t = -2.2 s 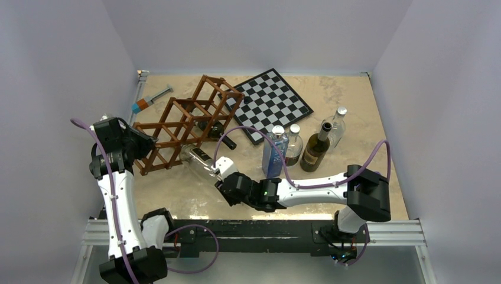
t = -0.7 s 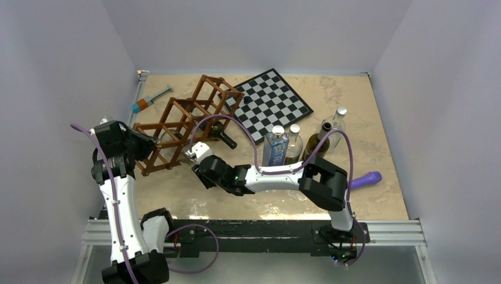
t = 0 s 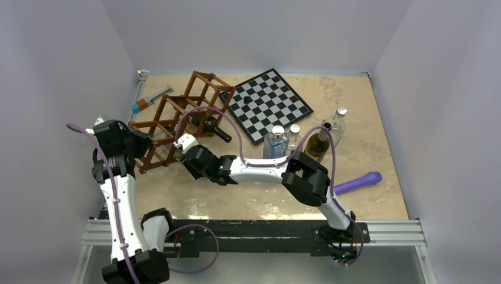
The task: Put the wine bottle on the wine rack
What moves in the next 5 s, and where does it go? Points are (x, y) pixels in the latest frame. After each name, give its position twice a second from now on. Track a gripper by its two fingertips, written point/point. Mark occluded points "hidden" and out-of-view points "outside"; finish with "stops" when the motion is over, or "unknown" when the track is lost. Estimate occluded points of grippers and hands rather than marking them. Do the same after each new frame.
robot's left gripper: (152, 141)/(154, 137) (151, 141)/(153, 137) (152, 141)/(154, 137) (152, 141)/(154, 137) (151, 150)/(160, 135) (149, 145)/(158, 131) (153, 141)/(155, 138) (153, 141)/(155, 137) (146, 142)/(158, 124) (158, 123)/(173, 114) (199, 118)/(213, 123)
robot's right gripper: (192, 167)/(199, 160) (190, 166)/(197, 162) (185, 164)/(192, 161) (179, 154)/(195, 149) (178, 146)/(196, 136) (191, 164)/(208, 150) (201, 173)/(207, 166) (198, 172)/(203, 166) (193, 158)/(211, 142) (238, 139)/(261, 122) (274, 139)/(299, 125)

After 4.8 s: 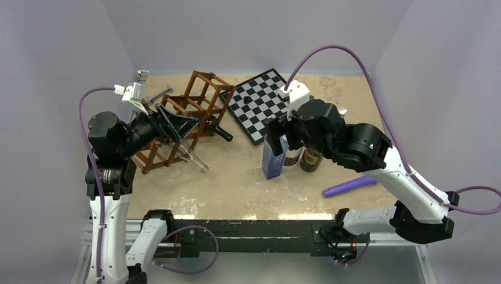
blue square glass bottle: (275, 153) (275, 153) (275, 153) (274, 153) (271, 155) (262, 162) (252, 170) (247, 175) (245, 176) (243, 173) (242, 163)
robot's left gripper: (183, 117)/(198, 119) (203, 120)/(217, 125) (186, 121)/(205, 126) (168, 122)/(192, 127) (168, 126)/(192, 132) (216, 139)/(224, 154) (242, 165)/(238, 181) (250, 180)/(242, 196) (251, 189)/(240, 206) (248, 193)/(240, 206) (236, 170)/(237, 188)
robot's right gripper: (267, 138)/(292, 123) (270, 148)/(293, 134) (264, 151)/(284, 139) (262, 147)/(283, 136) (264, 145)/(279, 138) (259, 142)/(274, 133) (256, 152)/(269, 144) (255, 152)/(267, 145) (254, 152)/(266, 146) (254, 152)/(265, 145) (269, 138)/(289, 123)

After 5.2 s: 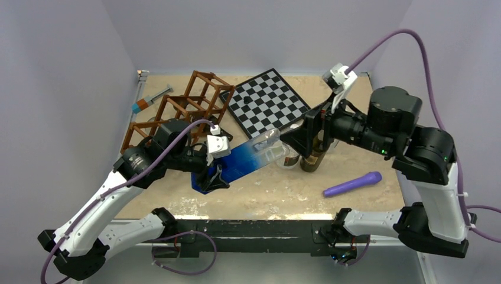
blue square glass bottle: (241, 160) (244, 153) (245, 148) (245, 143) (244, 140) (245, 139) (246, 139) (254, 134) (251, 143) (240, 149) (229, 152)
robot's left gripper: (227, 167)/(229, 184) (216, 145)/(220, 165) (221, 124)/(221, 142) (225, 118)/(224, 135) (227, 114)/(227, 129) (227, 106)/(227, 120) (223, 98)/(226, 122) (218, 100)/(223, 125) (194, 106)/(212, 136) (173, 114)/(199, 137) (157, 120)/(185, 135)
robot's right gripper: (281, 135)/(301, 115) (272, 142)/(289, 120) (255, 151)/(271, 130) (245, 156)/(260, 135) (244, 163)/(258, 143) (246, 154)/(257, 141) (246, 155)/(258, 142) (255, 152)/(269, 140) (260, 157)/(274, 146) (241, 165)/(254, 156) (229, 168)/(242, 160)

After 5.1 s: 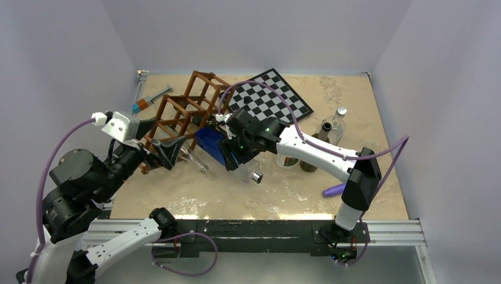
blue square glass bottle: (227, 153) (220, 141) (213, 138) (204, 133) (197, 128) (193, 126) stops
robot's left gripper: (157, 120)/(185, 135) (158, 119)/(186, 134) (164, 117)/(192, 133) (170, 117)/(197, 133) (173, 117)/(199, 134) (178, 118)/(204, 135) (179, 118)/(205, 135) (178, 118)/(204, 135) (172, 119)/(199, 135) (189, 122)/(216, 130) (181, 127)/(206, 127)
robot's right gripper: (228, 168)/(241, 159) (221, 156)/(234, 148) (214, 152)/(226, 145) (208, 147)/(218, 138) (200, 141)/(210, 132) (194, 136)/(204, 128) (191, 134)/(203, 125) (191, 121)/(208, 107) (218, 113)/(239, 98) (294, 123)/(322, 112) (320, 133)/(339, 131)

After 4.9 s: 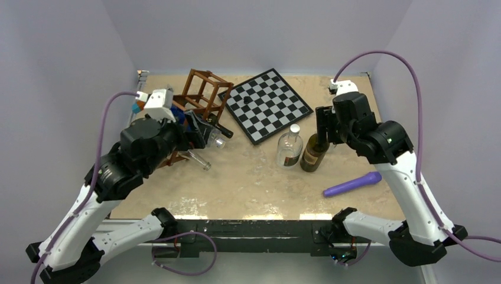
olive green wine bottle with label: (315, 150) (319, 151) (322, 152) (313, 162) (286, 175) (267, 177) (256, 173) (253, 165) (251, 157) (249, 153) (249, 153)
robot's left gripper: (185, 126)/(211, 126) (182, 127)/(206, 127) (203, 121)/(227, 127) (246, 140)/(256, 159) (264, 169)/(267, 186) (265, 179)/(264, 197) (260, 173)/(261, 192) (242, 150)/(244, 174) (236, 138)/(234, 161) (236, 135)/(235, 158) (238, 133)/(237, 155)
robot's right gripper: (320, 132)/(342, 129) (316, 132)/(329, 131) (324, 133)/(331, 133) (325, 136)/(333, 136) (297, 153)/(304, 152) (279, 148)/(284, 148) (272, 144)/(283, 144) (287, 133)/(305, 127) (271, 155)/(287, 146) (265, 166)/(278, 156) (259, 174)/(271, 165)

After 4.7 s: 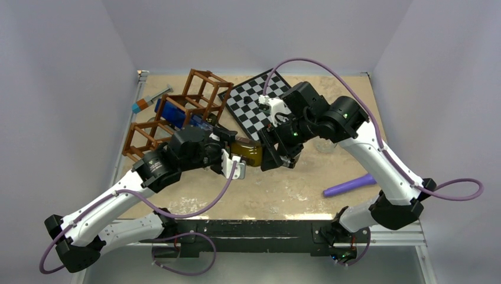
olive green wine bottle with label: (249, 153) (250, 153) (247, 155) (260, 130) (249, 143) (224, 156) (198, 169) (191, 168) (182, 165) (171, 159) (166, 155)
robot's left gripper: (237, 133)/(236, 156) (239, 133)/(238, 155) (237, 135)/(236, 157) (232, 125)/(237, 153) (205, 111)/(221, 147) (158, 117)/(176, 151) (143, 135)/(157, 164) (147, 142)/(161, 169) (156, 136)/(174, 163) (163, 133)/(183, 158) (166, 133)/(186, 158)
robot's right gripper: (262, 169)/(275, 159) (259, 175)/(269, 167) (262, 175)/(267, 171) (278, 159)/(284, 155) (269, 169)/(275, 165) (235, 188)/(239, 182) (219, 192)/(224, 187) (211, 190)/(215, 184) (196, 187)/(201, 181) (184, 178)/(189, 174) (177, 174)/(183, 170)

